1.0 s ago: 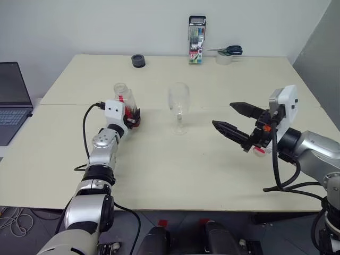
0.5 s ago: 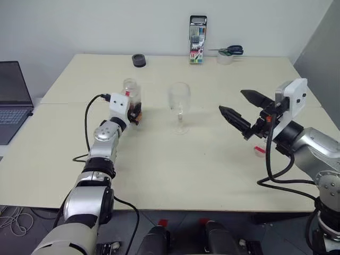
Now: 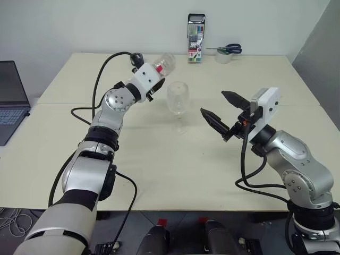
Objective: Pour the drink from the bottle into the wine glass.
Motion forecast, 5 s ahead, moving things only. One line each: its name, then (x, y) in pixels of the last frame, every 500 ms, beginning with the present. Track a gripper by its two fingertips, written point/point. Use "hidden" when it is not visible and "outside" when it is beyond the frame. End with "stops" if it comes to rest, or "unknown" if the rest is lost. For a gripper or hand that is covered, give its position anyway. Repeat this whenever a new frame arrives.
clear plastic drink bottle with red label: (155, 72) (156, 74) (154, 71) (152, 69) (150, 67) (148, 66) (146, 63) (144, 55) (144, 57) (147, 56) (138, 74)
left gripper: (147, 66)/(165, 79) (150, 63)/(159, 80) (149, 60)/(155, 78) (148, 57)/(151, 76) (146, 56)/(147, 75) (145, 55)/(144, 74) (143, 51)/(141, 71) (141, 43)/(138, 63) (140, 45)/(141, 65) (138, 47)/(150, 64) (129, 69)/(144, 79)
right gripper: (200, 108)/(221, 92) (195, 112)/(214, 97) (194, 111)/(212, 96) (193, 110)/(211, 95) (192, 110)/(211, 95) (192, 109)/(211, 93) (192, 107)/(211, 92) (192, 107)/(210, 91) (190, 108)/(208, 92) (184, 108)/(201, 91) (185, 120)/(201, 101)

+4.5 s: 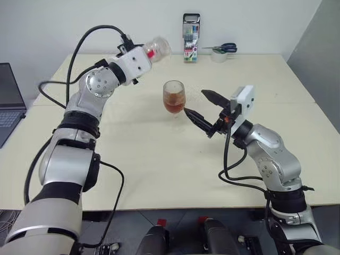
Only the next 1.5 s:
clear plastic drink bottle with red label: (147, 56) (138, 74) (129, 92) (121, 107)
left gripper: (138, 47)/(150, 64) (129, 69)/(144, 79) (121, 91)/(138, 93) (115, 109)/(134, 108)
right gripper: (184, 108)/(201, 91) (185, 120)/(201, 101) (187, 132)/(201, 112) (188, 141)/(201, 121)

